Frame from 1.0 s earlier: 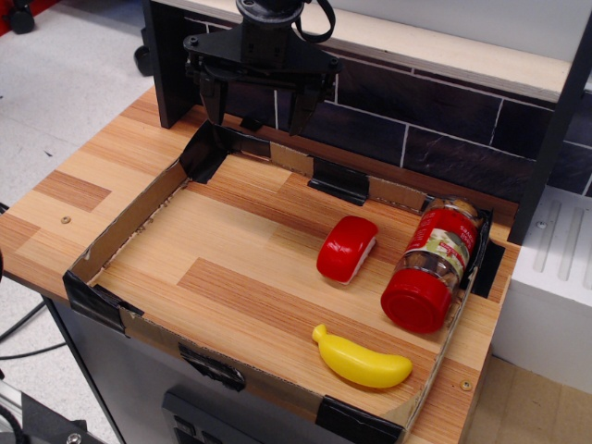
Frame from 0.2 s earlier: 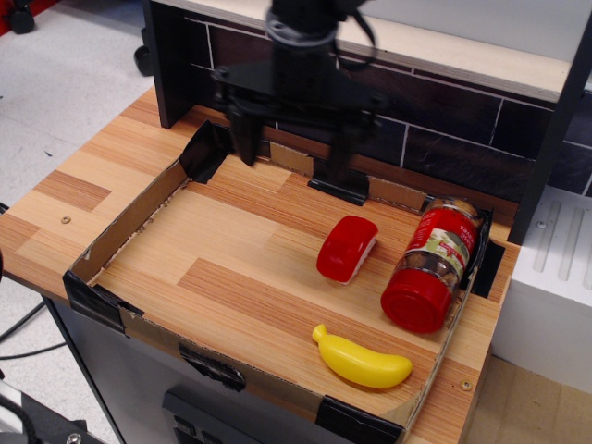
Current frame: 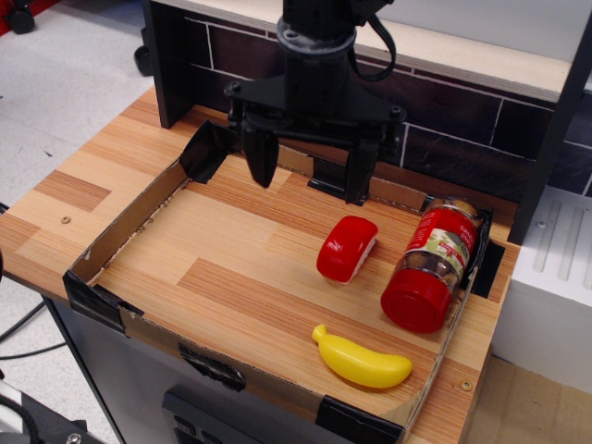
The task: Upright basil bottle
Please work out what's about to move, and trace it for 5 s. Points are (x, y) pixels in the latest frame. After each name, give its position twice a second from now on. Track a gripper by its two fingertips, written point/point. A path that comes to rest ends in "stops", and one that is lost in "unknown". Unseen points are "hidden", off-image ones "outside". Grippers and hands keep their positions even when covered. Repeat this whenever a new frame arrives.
basil bottle with red cap: (432, 264) (432, 264) (432, 264) (429, 261) (426, 259) (427, 257) (428, 256) (428, 252) (432, 242) (432, 250) (419, 234)
black robot gripper: (264, 188)/(352, 203) (311, 236)/(402, 255) (339, 275)/(426, 299) (348, 290)/(433, 314) (358, 304)/(440, 328) (361, 303)/(443, 326) (364, 301)/(446, 324) (365, 288)/(448, 310) (378, 257)/(469, 278) (393, 218)/(486, 237) (387, 192)/(474, 209)

